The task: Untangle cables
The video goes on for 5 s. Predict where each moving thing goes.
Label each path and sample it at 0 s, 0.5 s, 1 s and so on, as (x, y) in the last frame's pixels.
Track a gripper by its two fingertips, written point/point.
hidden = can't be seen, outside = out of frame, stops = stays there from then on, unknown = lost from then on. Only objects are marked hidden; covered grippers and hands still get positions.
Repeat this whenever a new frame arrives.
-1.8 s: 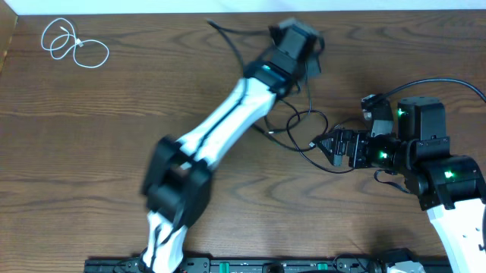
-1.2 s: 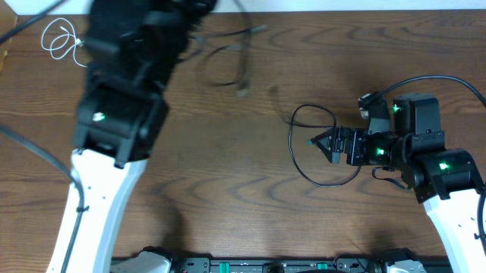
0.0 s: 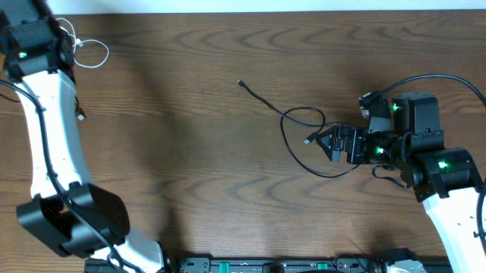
short black cable: (44, 102) (49, 118) (49, 120) (49, 121) (47, 121) (46, 121) (46, 121) (49, 120) (53, 120) stops
robot's left gripper: (5, 29)/(6, 27) outside (8, 86)/(13, 78) (4, 117)/(15, 101) (17, 156)/(23, 137) (28, 157)/(33, 140) (27, 153)/(31, 140) (30, 152)/(32, 146) (30, 134)/(30, 133) (17, 133)/(17, 118) (33, 155)/(37, 129)
robot's right gripper: (319, 138)/(352, 139) (322, 131)/(356, 134) (320, 132)/(353, 138) (316, 139)/(349, 147) (315, 136)/(347, 146) (311, 137)/(343, 146) stops

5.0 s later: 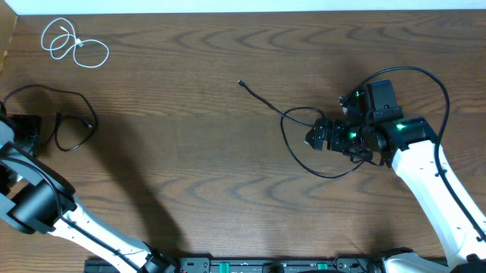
short black cable: (53, 120) (53, 120) (54, 120) (56, 121) (57, 121) (57, 121) (57, 121) (56, 121) (56, 121) (52, 120) (41, 119)
robot's left gripper: (33, 155)/(37, 129) (22, 160)/(30, 136) (26, 160)/(33, 146) (34, 151)/(35, 149) (21, 127)/(20, 126) (45, 130)/(46, 116) (67, 121)/(83, 100) (76, 131)/(88, 114) (80, 123)/(81, 122) (68, 110)/(68, 109) (27, 99)/(28, 98)

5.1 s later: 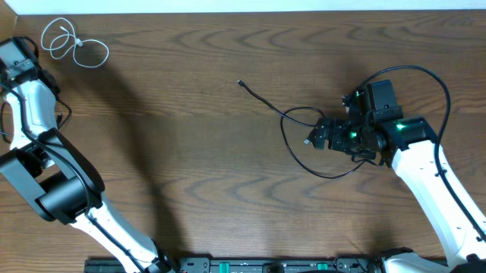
long black USB cable: (307, 132) (307, 132) (307, 132) (307, 132) (307, 132) (307, 132) (307, 132) (306, 131) (301, 129) (274, 131) (246, 143)
robot's left gripper: (24, 98)/(26, 97) (19, 110)/(23, 108) (38, 111)/(60, 93) (150, 87)/(172, 72) (211, 120)/(241, 115) (204, 133)/(244, 140) (199, 163)/(237, 159) (201, 160)/(238, 155) (202, 158)/(240, 153) (203, 154)/(240, 148) (210, 150)/(235, 128)
robot's right gripper: (312, 136)/(346, 144) (312, 136)/(346, 144) (311, 134)/(345, 141) (292, 131)/(325, 135) (311, 143)/(345, 151) (341, 152)/(375, 169) (344, 149)/(375, 163) (349, 160)/(358, 164) (354, 159)/(354, 159) (310, 135)/(310, 135) (262, 168)/(262, 168)

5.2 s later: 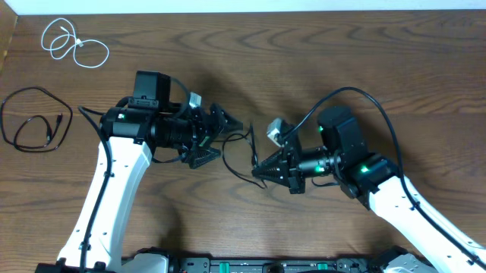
long black USB cable: (235, 149) (233, 152) (230, 154) (229, 155) (229, 155) (200, 143) (139, 124) (94, 126) (103, 128) (108, 133) (110, 136)
robot's left gripper: (220, 151)/(241, 127) (230, 149)/(248, 128) (232, 147)/(243, 135) (240, 152)/(251, 141) (244, 147)/(245, 146) (223, 124)/(224, 123) (132, 59)/(133, 57) (52, 74)/(52, 73) (83, 62)/(84, 60) (106, 80)/(107, 79) (103, 88)/(112, 75)
robot's right gripper: (253, 174)/(253, 174) (252, 176)/(252, 176) (245, 178)/(245, 178) (244, 178)/(244, 178) (245, 179)/(245, 179) (245, 188)/(261, 166) (257, 172)/(284, 159) (259, 172)/(288, 162) (258, 177)/(287, 170) stops

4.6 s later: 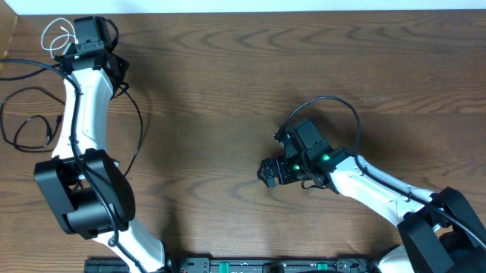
long black USB cable: (109, 135) (110, 136) (112, 137) (112, 138) (112, 138) (110, 139) (103, 141) (103, 141) (102, 142) (87, 148) (86, 148)
robot's left gripper: (107, 80)/(107, 79) (102, 91)/(113, 73) (120, 101)/(140, 82) (146, 118)/(163, 109) (144, 118)/(156, 114) (145, 117)/(146, 116) (133, 120)/(135, 120) (124, 119)/(138, 115) (121, 124)/(134, 120) (100, 135)/(109, 130) (85, 119)/(97, 113)

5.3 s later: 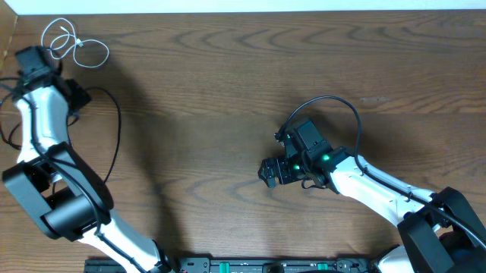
long black USB cable: (85, 148) (87, 148) (88, 148) (91, 146) (96, 143) stops
robot's left gripper: (51, 118)/(76, 100) (55, 143)/(67, 132) (68, 146)/(77, 137) (76, 136)/(77, 135) (84, 126)/(85, 126) (58, 116)/(88, 107) (65, 60)/(73, 35) (217, 85)/(243, 76) (195, 97)/(232, 97) (177, 141)/(216, 148) (183, 138)/(221, 143)
robot's right gripper: (260, 175)/(290, 168) (261, 174)/(291, 167) (261, 173)/(291, 166) (261, 173)/(291, 166) (260, 172)/(290, 165) (260, 172)/(290, 165) (260, 174)/(289, 167) (284, 179)/(319, 178) (313, 181)/(353, 181) (321, 173)/(362, 176) (320, 174)/(360, 176)

